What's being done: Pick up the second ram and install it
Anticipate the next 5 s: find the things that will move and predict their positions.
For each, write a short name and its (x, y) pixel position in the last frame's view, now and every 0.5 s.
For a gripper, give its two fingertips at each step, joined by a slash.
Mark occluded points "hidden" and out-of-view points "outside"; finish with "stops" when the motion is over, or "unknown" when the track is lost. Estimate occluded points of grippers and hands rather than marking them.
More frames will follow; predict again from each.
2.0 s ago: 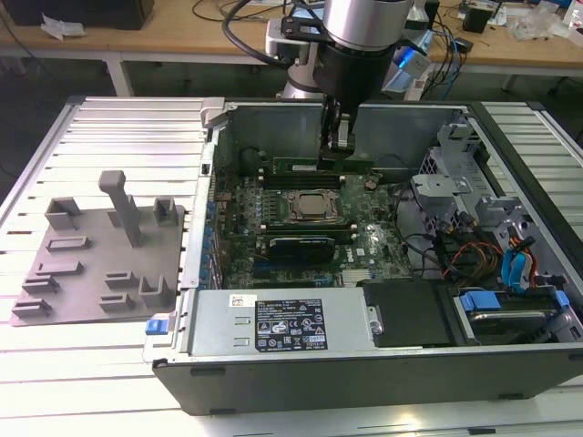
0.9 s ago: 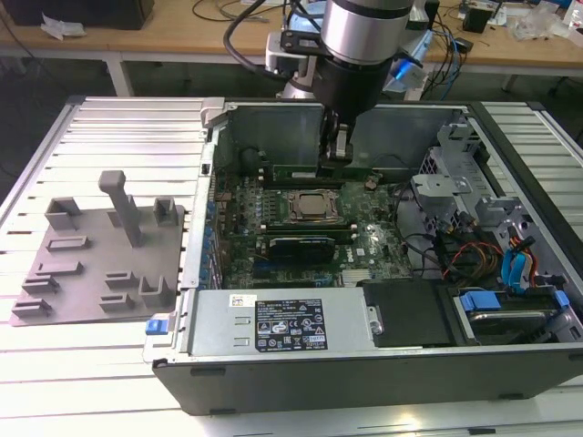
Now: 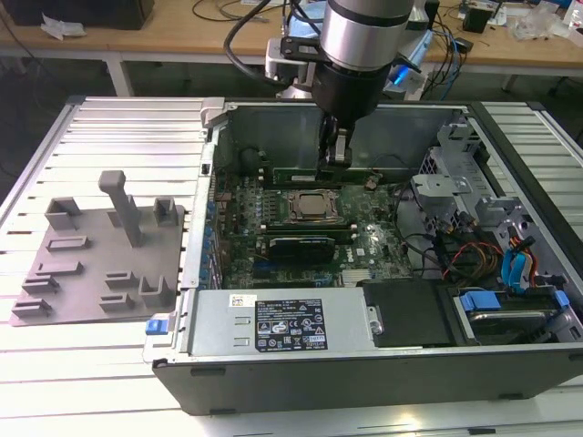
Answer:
green RAM stick: (322, 177) (321, 179) (320, 181) (320, 184) (319, 187) (318, 191) (318, 194) (316, 200) (314, 208) (312, 217) (311, 220)
gripper: (321, 178)/(321, 178) (321, 180)/(321, 180) (321, 182)/(321, 182) (320, 184)/(320, 185) (320, 188)/(320, 188) (319, 189)/(319, 189) (318, 194)/(318, 195) (314, 201)/(314, 202) (313, 210)/(313, 211) (311, 218)/(311, 218) (311, 221)/(311, 221)

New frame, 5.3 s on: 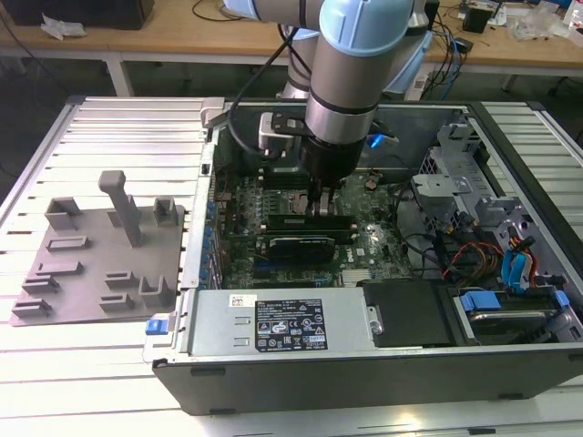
gripper: (310, 223)/(310, 223) (309, 223)/(309, 224) (309, 224)/(309, 224) (309, 224)/(309, 225) (310, 225)/(310, 226) (310, 226)/(310, 226) (310, 227)/(310, 227) (310, 228)/(310, 228) (311, 215)/(312, 219) (314, 196)/(314, 197) (315, 195)/(315, 195)

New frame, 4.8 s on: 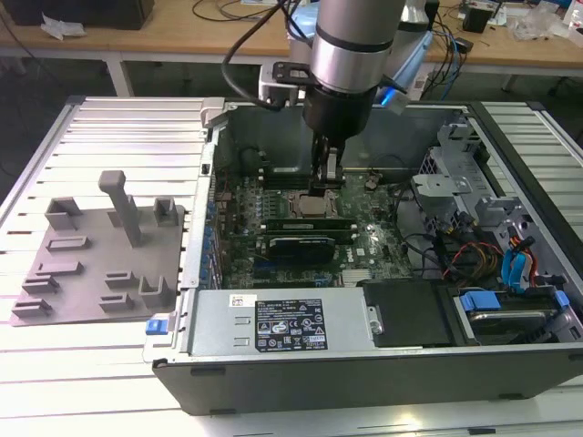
gripper: (315, 195)/(315, 195) (315, 195)/(315, 195) (338, 197)/(338, 197) (351, 204)/(351, 204) (350, 213)/(350, 213) (349, 217)/(349, 217) (347, 222)/(347, 222) (347, 219)/(347, 219) (328, 219)/(328, 219) (291, 221)/(291, 221) (281, 223)/(281, 223)

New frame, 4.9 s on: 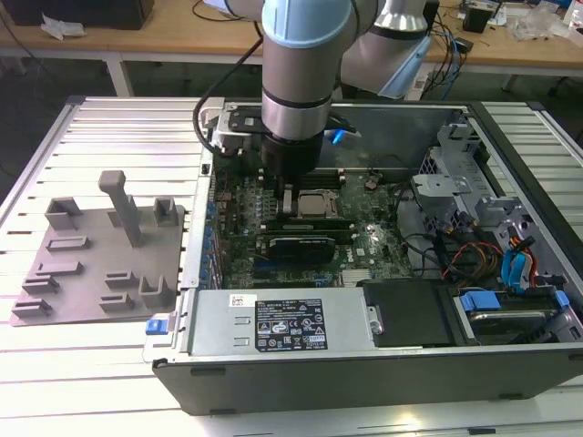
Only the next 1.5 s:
gripper: (282, 222)/(282, 222) (280, 225)/(280, 225) (299, 221)/(299, 221) (311, 208)/(311, 208)

